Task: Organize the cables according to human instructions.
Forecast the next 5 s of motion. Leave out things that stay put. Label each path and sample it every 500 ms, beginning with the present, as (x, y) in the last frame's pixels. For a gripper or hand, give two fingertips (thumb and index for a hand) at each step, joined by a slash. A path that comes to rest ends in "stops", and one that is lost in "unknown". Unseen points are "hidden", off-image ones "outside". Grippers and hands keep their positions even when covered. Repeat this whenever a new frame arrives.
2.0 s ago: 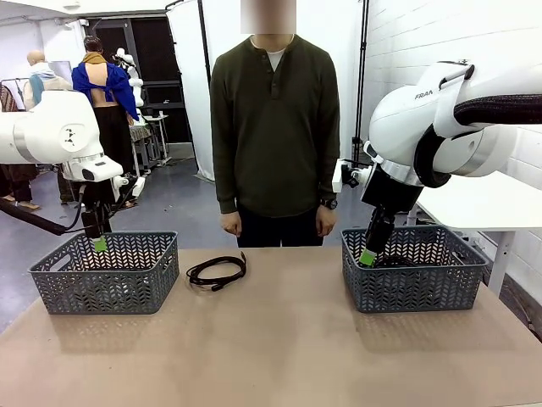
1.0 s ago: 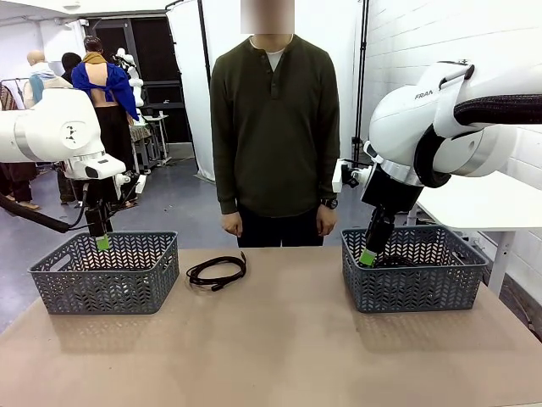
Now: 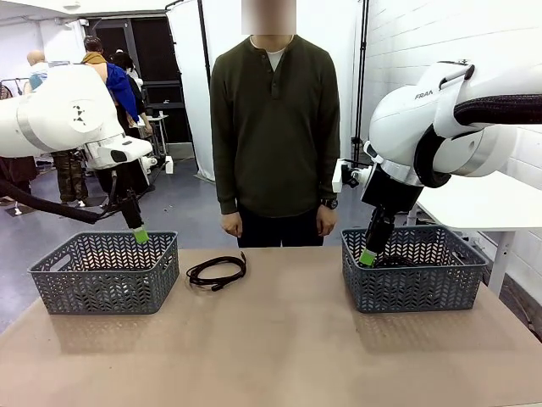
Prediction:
hand on the left: (240, 236)/(235, 233) (240, 236)/(235, 233) (238, 236)/(233, 234) (230, 240)/(225, 238) (191, 226)/(181, 230) (165, 216)/(151, 225) (167, 218)/(153, 229) (165, 219)/(151, 230) (159, 220)/(144, 230) (155, 221)/(141, 230) (154, 221)/(141, 230)
hand on the right: (320, 235)/(325, 233) (320, 235)/(325, 233) (320, 235)/(325, 233) (321, 235)/(326, 234) (324, 235)/(329, 234) (333, 235)/(339, 233) (349, 233)/(355, 232) (351, 233)/(357, 233) (330, 235)/(335, 235) (317, 237)/(322, 236) (317, 237)/(322, 236)
robot's left gripper: (144, 241)/(141, 226) (163, 255)/(160, 235) (167, 265)/(165, 245) (169, 264)/(166, 242) (169, 264)/(166, 242) (169, 264)/(166, 242) (169, 263)/(166, 242) (169, 263)/(166, 242) (169, 264)/(166, 243) (181, 256)/(175, 237) (208, 254)/(196, 237)

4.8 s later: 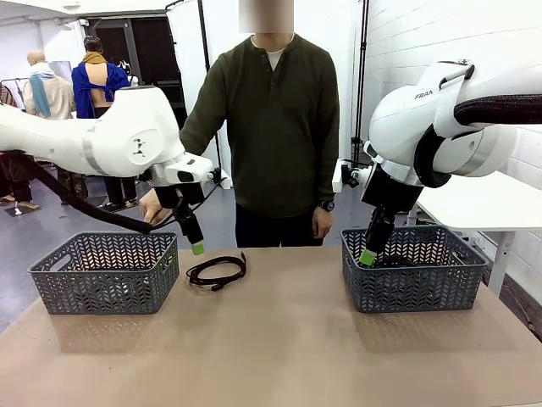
robot's left gripper: (197, 252)/(188, 234) (221, 258)/(208, 242) (227, 263)/(213, 248) (228, 262)/(214, 247) (232, 268)/(218, 253) (237, 274)/(222, 260) (245, 277)/(230, 264) (248, 277)/(233, 263) (247, 277)/(232, 264) (246, 280)/(231, 268) (246, 283)/(230, 270)

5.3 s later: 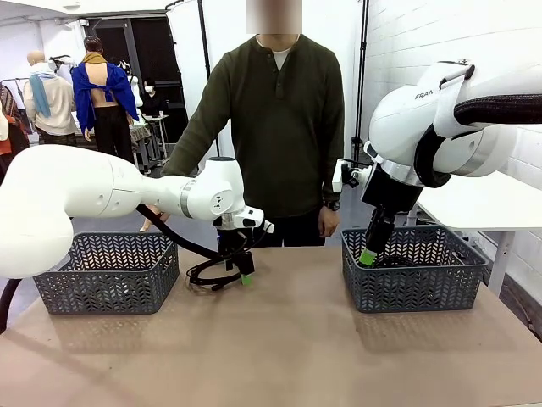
coiled black cable: (217, 272) (220, 271) (224, 271) (226, 260) (227, 231) (213, 208) (180, 202) (153, 206) (136, 212) (134, 214) (126, 216)
hand on the left: (157, 224)/(141, 231) (157, 224)/(141, 231) (157, 224)/(141, 231) (160, 226)/(145, 231) (175, 228)/(165, 231) (221, 234)/(215, 233) (235, 235)/(230, 234) stops
robot's left gripper: (246, 283)/(231, 270) (245, 285)/(235, 276) (241, 281)/(239, 278) (243, 270)/(241, 269) (245, 239)/(243, 237) (223, 216)/(223, 215) (186, 207)/(186, 205) (140, 216)/(142, 214) (128, 223)/(129, 221) (130, 223)/(132, 221) (123, 226)/(125, 224)

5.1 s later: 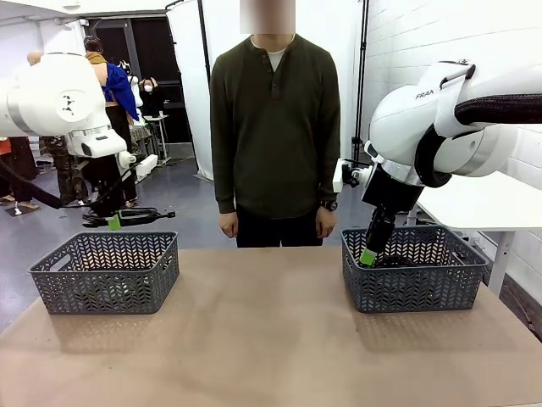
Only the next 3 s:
coiled black cable: (124, 217) (116, 225) (112, 233) (115, 257) (118, 276) stops
robot's left gripper: (118, 228)/(120, 225) (102, 235)/(105, 232) (100, 246)/(102, 243) (100, 248)/(103, 245) (98, 247)/(108, 236) (95, 242)/(112, 223) (95, 241)/(112, 223)

